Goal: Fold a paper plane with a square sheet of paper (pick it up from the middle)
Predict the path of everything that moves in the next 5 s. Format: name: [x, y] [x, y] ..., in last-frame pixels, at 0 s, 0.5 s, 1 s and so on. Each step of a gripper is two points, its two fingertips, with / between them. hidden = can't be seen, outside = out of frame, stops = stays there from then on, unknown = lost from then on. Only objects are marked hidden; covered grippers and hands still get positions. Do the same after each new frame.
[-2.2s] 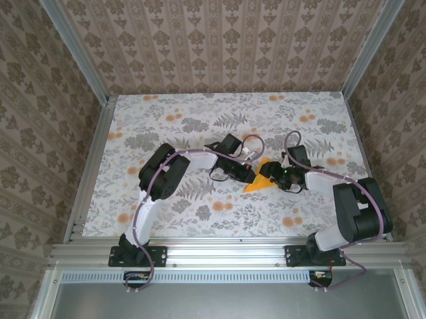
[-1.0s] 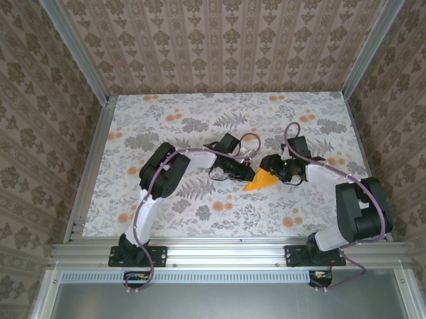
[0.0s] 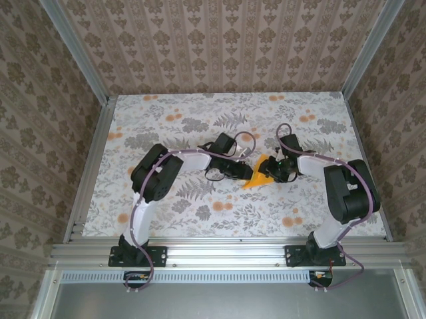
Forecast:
orange folded paper: [262, 171] [256, 169] [251, 169] stops
robot's left gripper: [249, 179]/[253, 179] [235, 175]/[240, 176] [233, 169]/[239, 169] [235, 172]/[241, 174] [234, 175]/[238, 177] [234, 175]/[238, 177] [235, 174]/[239, 175] [239, 174]/[242, 175] [239, 177]/[241, 178] [238, 176]/[239, 177] [241, 173]/[243, 174]
robot's right gripper: [260, 172]/[266, 177] [252, 170]/[259, 173] [246, 170]/[253, 172] stops

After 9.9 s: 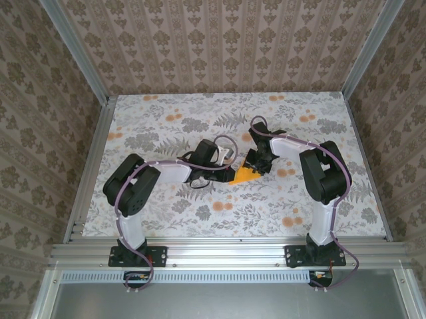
orange folded paper: [250, 169] [250, 169] [250, 169] [250, 169] [250, 169] [250, 169] [250, 169] [246, 170] [240, 172] stops
robot's left gripper: [235, 177]/[235, 177] [238, 178]/[238, 178] [238, 177]/[239, 177] [237, 176]/[238, 176] [238, 176]/[238, 176] [238, 176]/[238, 176] [238, 176]/[238, 176] [237, 176]/[237, 176] [232, 173]/[233, 173] [226, 181]/[227, 181] [228, 182]/[228, 182]
robot's right gripper: [248, 171]/[256, 175] [248, 171]/[256, 174] [248, 171]/[256, 174] [248, 171]/[256, 174] [249, 166]/[258, 171] [246, 165]/[247, 165] [245, 170]/[246, 170] [242, 171]/[242, 171] [233, 175]/[233, 176] stops

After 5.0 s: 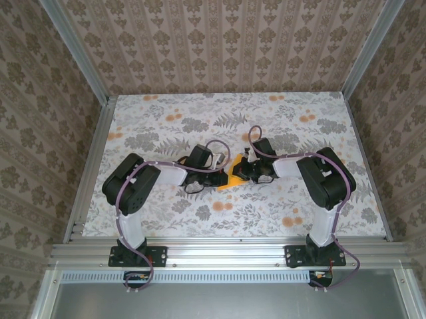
robot's left gripper: [228, 182]/[228, 182] [226, 183]/[226, 183] [226, 184]/[226, 184] [226, 184]/[226, 184] [226, 184]/[226, 184] [226, 184]/[226, 184] [222, 186]/[222, 186] [216, 186]/[216, 186] [223, 189]/[223, 189] [221, 188]/[221, 188] [218, 187]/[219, 187]
robot's right gripper: [232, 174]/[232, 174] [241, 168]/[241, 168] [258, 153]/[258, 154] [239, 161]/[240, 162] [232, 177]/[233, 177] stops

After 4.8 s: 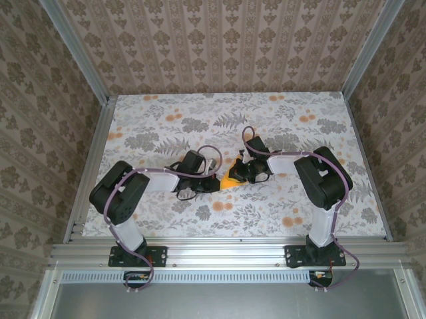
robot's left gripper: [219, 188]/[219, 188] [222, 182]/[222, 182] [221, 184]/[221, 184] [222, 182]/[222, 182] [222, 187]/[222, 187] [221, 185]/[221, 185] [220, 183]/[221, 183] [220, 185]/[221, 185] [220, 187]/[220, 187] [217, 186]/[217, 186] [207, 189]/[207, 189]

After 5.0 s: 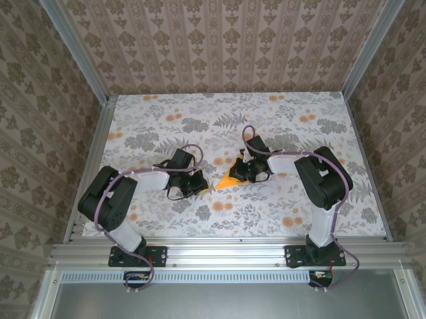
robot's left gripper: [207, 189]/[207, 189] [212, 179]/[217, 178] [219, 179]/[224, 178] [220, 178]/[225, 177] [220, 176]/[226, 174] [220, 176]/[226, 173] [219, 176]/[223, 174] [219, 176]/[223, 173] [201, 166]/[209, 159] [158, 163]/[171, 154] [141, 164]/[157, 153]
robot's right gripper: [231, 178]/[231, 178] [235, 161]/[243, 166] [243, 169]/[252, 174] [237, 165]/[243, 170] [235, 165]/[243, 172] [237, 165]/[244, 172] [232, 164]/[239, 172] [228, 164]/[231, 168] [235, 163]/[235, 163] [241, 150]/[241, 149] [230, 160]/[230, 160]

